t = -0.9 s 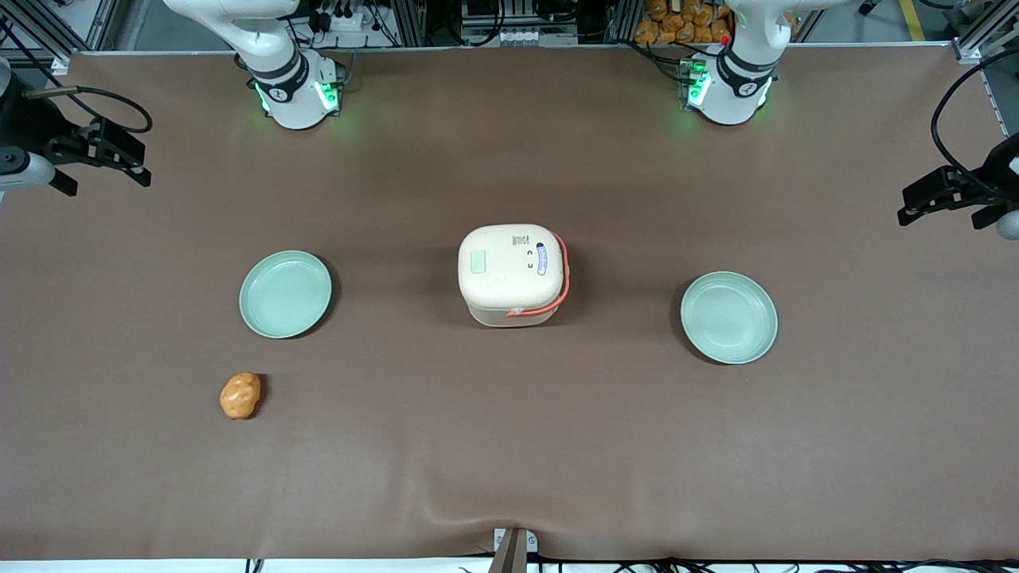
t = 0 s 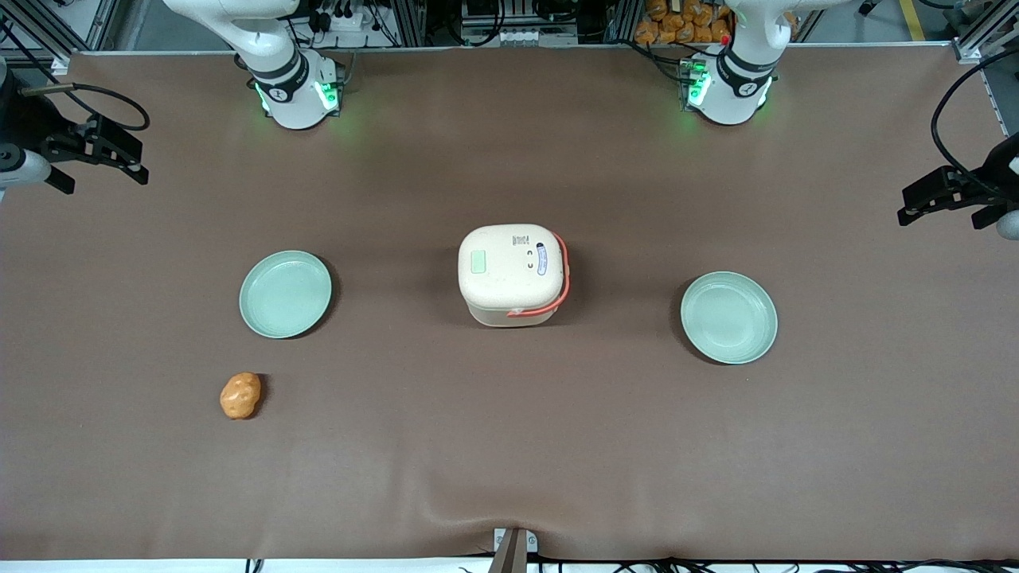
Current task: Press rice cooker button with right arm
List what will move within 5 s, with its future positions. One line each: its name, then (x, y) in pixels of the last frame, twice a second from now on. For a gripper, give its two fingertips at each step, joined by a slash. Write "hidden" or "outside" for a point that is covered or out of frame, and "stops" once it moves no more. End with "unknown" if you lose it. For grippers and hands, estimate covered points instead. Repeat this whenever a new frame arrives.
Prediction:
gripper: (76, 188)/(144, 179) (83, 188)/(151, 178) (136, 181)/(204, 168) (227, 178)/(292, 168) (332, 202)/(375, 198) (423, 225)/(432, 225) (462, 246)/(463, 246) (474, 255)/(474, 255) (477, 260)/(477, 260) stops

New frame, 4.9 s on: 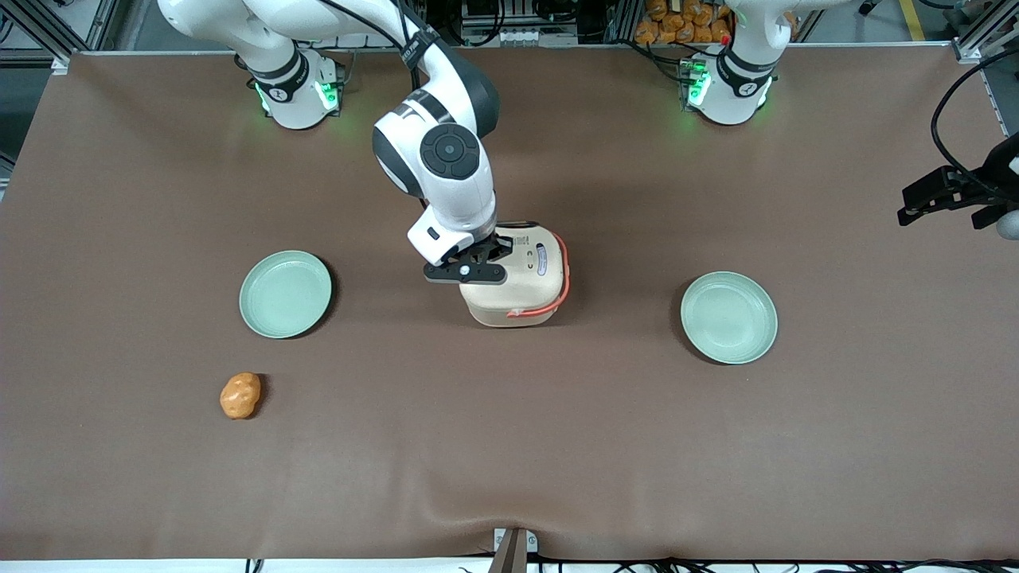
cream rice cooker lid: (511, 266) (512, 265) (527, 257) (542, 249) (556, 242) stops
gripper: (479, 264)/(479, 264) (479, 266)/(480, 266) (459, 246)/(461, 246) (345, 223)/(382, 223) (172, 198)/(238, 193) (89, 191)/(158, 186) (78, 195)/(143, 190) (72, 187)/(138, 183) (66, 177)/(134, 172) (78, 189)/(145, 183) (82, 187)/(148, 180)

